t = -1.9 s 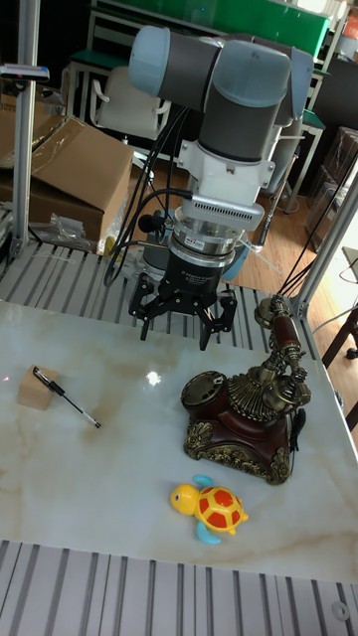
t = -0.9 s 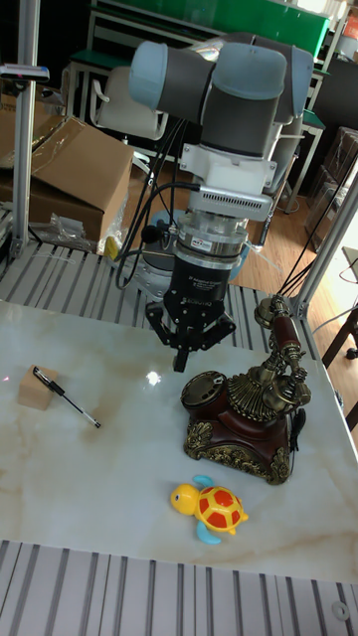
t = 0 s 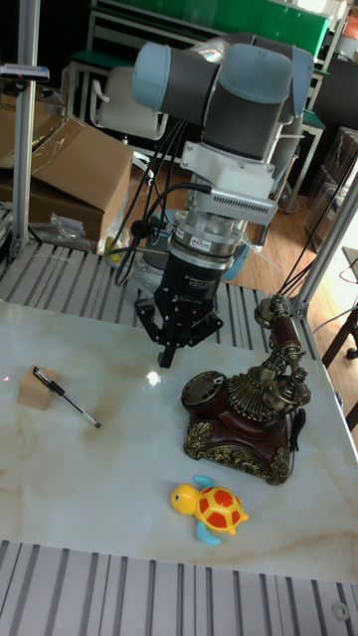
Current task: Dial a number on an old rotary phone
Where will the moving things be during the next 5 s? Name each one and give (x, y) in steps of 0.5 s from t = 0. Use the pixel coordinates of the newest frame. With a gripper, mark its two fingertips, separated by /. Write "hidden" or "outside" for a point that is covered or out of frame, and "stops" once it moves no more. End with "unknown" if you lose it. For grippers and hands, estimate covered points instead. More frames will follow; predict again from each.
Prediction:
black two-finger gripper: (162, 366)/(167, 367) (155, 364)/(162, 365) (149, 361)/(158, 363) (136, 361)/(147, 362) (111, 363)/(124, 362) (89, 371)/(113, 364) (79, 381)/(104, 372) (71, 391)/(94, 380) (65, 397)/(86, 386) (61, 398)/(81, 387) (58, 401)/(78, 390)

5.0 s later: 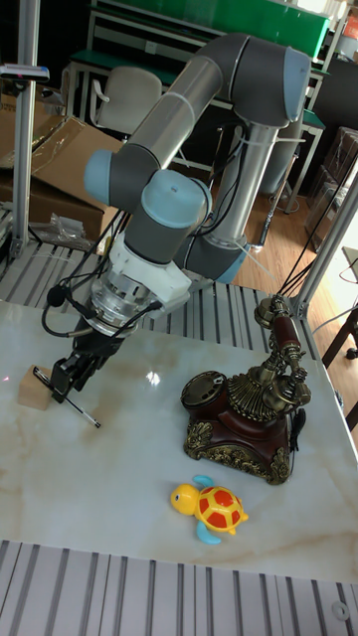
black and clear pen: (65, 397) (68, 396) (70, 395) (77, 389) (93, 376) (109, 362) (124, 357) (135, 352) (142, 347) (153, 343) (165, 343)
black two-finger gripper: (58, 401)/(78, 390) (60, 401)/(74, 392) (62, 400)/(70, 394) (70, 394)/(75, 390) (85, 380)/(90, 377) (101, 367)/(106, 363) (116, 361)/(122, 358) (127, 355)/(132, 352) (134, 349)/(139, 346) (145, 344)/(150, 342) (157, 345)/(162, 343)

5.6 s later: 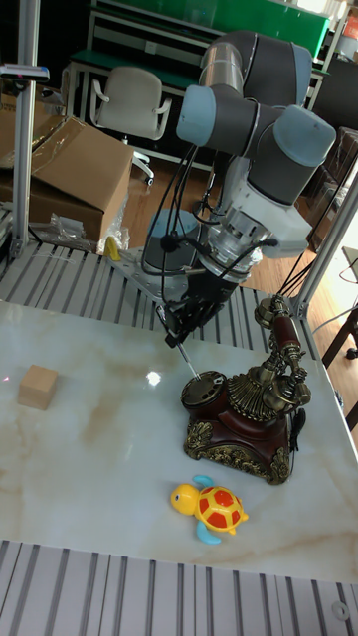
black and clear pen: (180, 344) (184, 344) (187, 344) (187, 348) (189, 351) (191, 353) (191, 356) (185, 362) (178, 369) stops
black two-finger gripper: (171, 346)/(176, 343) (176, 347)/(181, 343) (179, 348)/(184, 345) (178, 350)/(183, 347) (179, 353)/(184, 349) (182, 355)/(187, 352) (183, 359)/(187, 356) (175, 366)/(180, 362) (168, 373)/(173, 369) stops

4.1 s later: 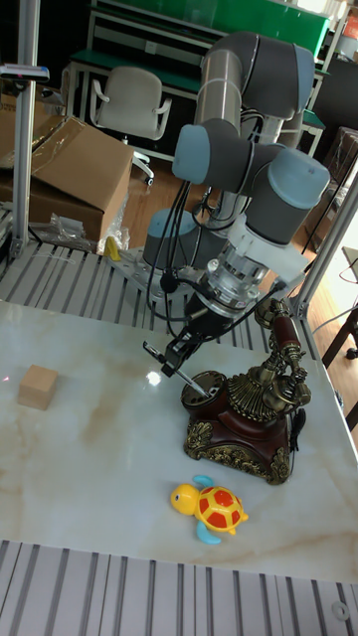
black and clear pen: (177, 370) (177, 370) (177, 369) (187, 347) (191, 341) (195, 338) (198, 338) (200, 340) (194, 344) (193, 346) (192, 349)
black two-finger gripper: (167, 374)/(171, 370) (166, 374)/(171, 370) (166, 374)/(171, 370) (178, 352)/(182, 349) (182, 346)/(187, 342) (185, 342)/(190, 338) (189, 342)/(193, 338) (191, 344)/(195, 341) (184, 346)/(189, 343) (183, 350)/(188, 346) (183, 353)/(187, 350)

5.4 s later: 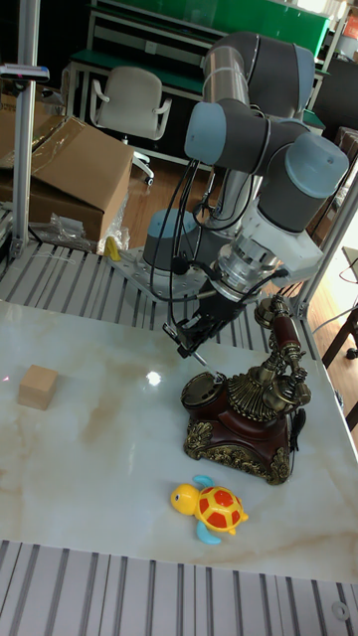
black and clear pen: (192, 352) (188, 354) (186, 356) (187, 357) (187, 359) (185, 364) (180, 374) (179, 380) (180, 382) (182, 376) (188, 371)
black two-finger gripper: (182, 356)/(187, 352) (179, 358)/(183, 354) (176, 359)/(180, 356) (176, 361)/(181, 357) (177, 363)/(182, 359) (175, 368)/(179, 364) (169, 379)/(173, 375) (168, 386)/(172, 382) (168, 389)/(173, 384) (170, 383)/(174, 378) (175, 378)/(180, 374)

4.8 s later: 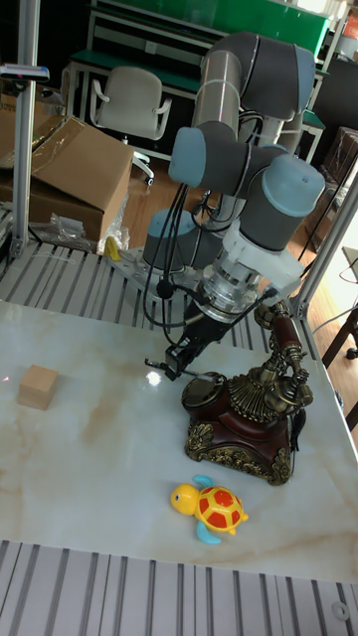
black and clear pen: (183, 372) (195, 369) (206, 367) (216, 365) (221, 371) (227, 376) (229, 380) (218, 377) (206, 374) (195, 371) (186, 371)
black two-finger gripper: (171, 379)/(175, 374) (182, 377)/(187, 373) (194, 375)/(199, 371) (204, 373)/(209, 369) (209, 379)/(214, 376) (215, 386)/(220, 382) (218, 390)/(223, 387) (206, 387)/(211, 383) (195, 383)/(199, 379) (183, 381)/(188, 377) (174, 381)/(178, 377)

